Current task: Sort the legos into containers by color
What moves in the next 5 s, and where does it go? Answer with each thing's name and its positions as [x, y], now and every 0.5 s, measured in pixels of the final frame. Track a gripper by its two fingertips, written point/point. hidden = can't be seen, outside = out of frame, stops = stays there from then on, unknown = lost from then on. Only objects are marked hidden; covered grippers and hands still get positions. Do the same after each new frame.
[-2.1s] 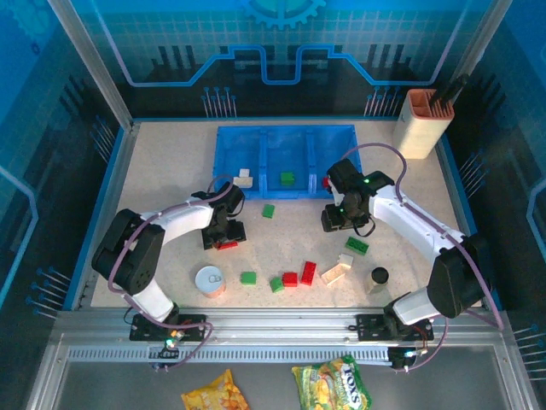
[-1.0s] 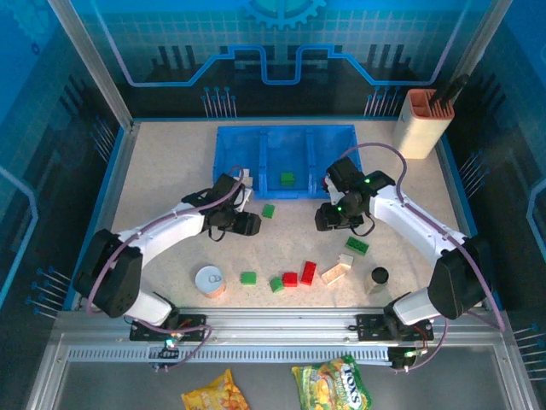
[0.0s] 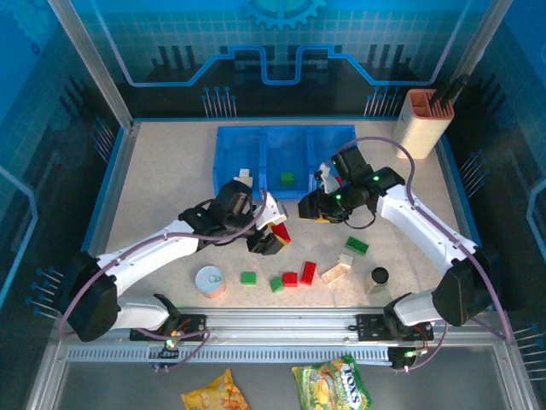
long red lego brick: [280, 232] [281, 233] [282, 233] [287, 232] [303, 221] [324, 191] [331, 168] [327, 166] stops
robot's left gripper: [279, 226]/[285, 242] [280, 225]/[285, 243] [280, 225]/[285, 243] [279, 223]/[284, 243] [263, 208]/[278, 233] [230, 191]/[258, 206] [226, 201]/[255, 210] [230, 210]/[258, 218] [230, 211]/[259, 217] [230, 211]/[258, 217] [237, 213]/[261, 218]
robot's right gripper: [299, 216]/[312, 218] [279, 227]/[292, 230] [271, 237]/[279, 239] [272, 236]/[278, 237] [290, 222]/[297, 223] [315, 193]/[322, 194] [327, 164]/[334, 165] [321, 162]/[327, 162] [317, 168]/[325, 168] [317, 163]/[327, 164] [324, 167]/[335, 168]

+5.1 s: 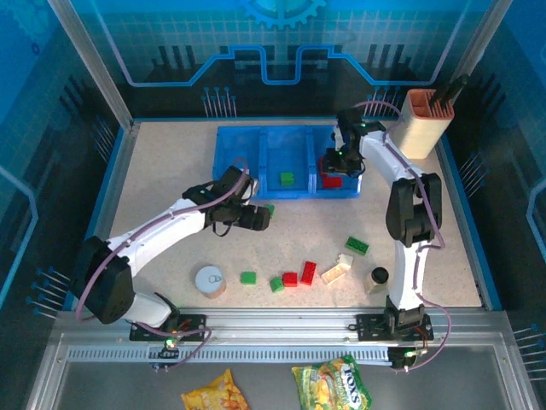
robot's left gripper: [240, 215]/[264, 220] [251, 217]/[272, 222] [256, 208]/[276, 212] [261, 203]/[277, 206] [262, 208]/[277, 211] [264, 210]/[273, 212] [267, 210]/[274, 212] [275, 191]/[284, 192] [286, 169]/[294, 171] [279, 162]/[287, 162] [282, 166]/[289, 166]
robot's right gripper: [326, 172]/[337, 173] [335, 192]/[347, 193] [342, 189]/[353, 190] [342, 189]/[353, 190] [342, 189]/[354, 190] [342, 189]/[353, 190] [342, 188]/[354, 189] [344, 189]/[355, 190] stops

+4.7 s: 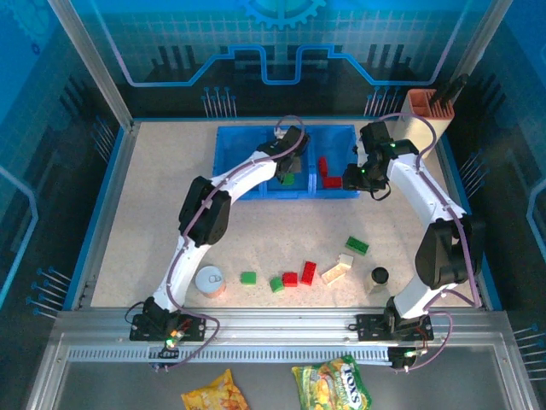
long green lego brick: [357, 246] [357, 246] [357, 246] [357, 246] [357, 246] [357, 246] [356, 246] [356, 246] [340, 228] [323, 209] [301, 189]
robot's left gripper: [281, 163]/[289, 163] [280, 167]/[290, 167] [278, 167]/[289, 167] [278, 161]/[291, 161] [261, 170]/[276, 172] [227, 178]/[245, 181] [211, 185]/[230, 190] [209, 186]/[228, 191] [207, 185]/[226, 190] [200, 183]/[219, 186] [199, 182]/[218, 184]
robot's right gripper: [347, 187]/[358, 188] [347, 189]/[359, 190] [349, 189]/[360, 190] [349, 208]/[362, 210] [348, 227]/[369, 234] [346, 234]/[374, 247] [343, 241]/[368, 251] [346, 242]/[366, 250] [346, 239]/[365, 246] [323, 212]/[343, 215] [291, 189]/[310, 189]

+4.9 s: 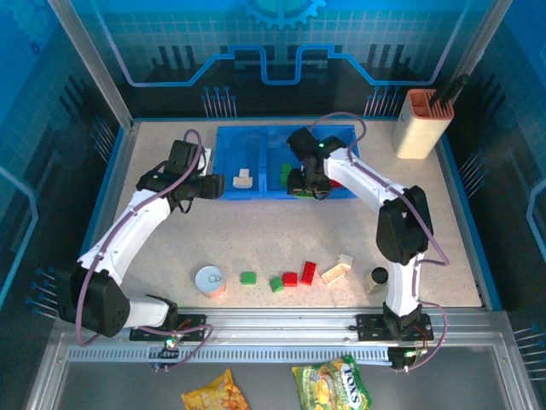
long green lego brick: [304, 191] [289, 179] [288, 184] [288, 186] [288, 186] [288, 186] hidden hidden [288, 186] stops
robot's right gripper: [295, 193]/[315, 193] [279, 179]/[298, 179] [278, 188]/[297, 187] [277, 191]/[297, 190] [277, 190]/[298, 189] [278, 180]/[300, 179] [282, 210]/[302, 200] [290, 256]/[298, 238] [301, 284]/[298, 262] [293, 289]/[290, 268] [290, 291]/[288, 275]

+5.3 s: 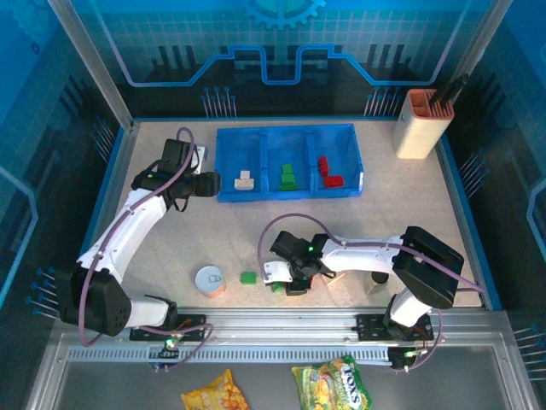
small red lego brick: hidden hidden hidden hidden [334, 184] [335, 168] [336, 162] [336, 166] [335, 167] hidden hidden
robot's left gripper: [196, 181]/[215, 183] [196, 181]/[215, 183] [196, 181]/[215, 183] [196, 181]/[214, 182] [195, 181]/[214, 182] [195, 181]/[214, 182] [195, 181]/[213, 182] [195, 181]/[213, 182] [195, 181]/[213, 182] [196, 182]/[214, 183] [211, 189]/[229, 191]
robot's right gripper: [290, 289]/[289, 277] [290, 288]/[289, 278] [288, 265]/[288, 256] [305, 220]/[312, 215] [330, 191]/[339, 189] [330, 164]/[339, 163] [330, 163]/[339, 162] [329, 164]/[340, 162] [329, 163]/[340, 161] [329, 173]/[341, 171] [332, 197]/[344, 195]

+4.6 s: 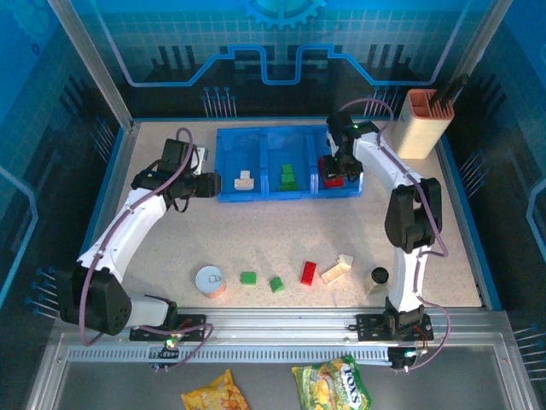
long cream lego brick: [334, 274] [334, 274] [334, 274] [334, 274] [334, 274] [334, 274] [334, 274] [331, 266] [316, 248] [278, 217] [246, 192]
robot's left gripper: [198, 183]/[216, 184] [214, 191]/[232, 192] [226, 213]/[242, 214] [218, 200]/[236, 203] [210, 196]/[228, 202] [211, 193]/[229, 199] [210, 194]/[229, 200] [210, 194]/[228, 200] [204, 192]/[222, 196] [192, 185]/[211, 187] [188, 183]/[208, 184]
robot's right gripper: [330, 178]/[342, 176] [330, 204]/[343, 202] [325, 240]/[341, 236] [331, 251]/[349, 258] [336, 259]/[352, 273] [330, 264]/[345, 278] [332, 269]/[342, 278] [334, 264]/[341, 271] [312, 238]/[321, 239] [268, 212]/[277, 210] [233, 187]/[241, 186]

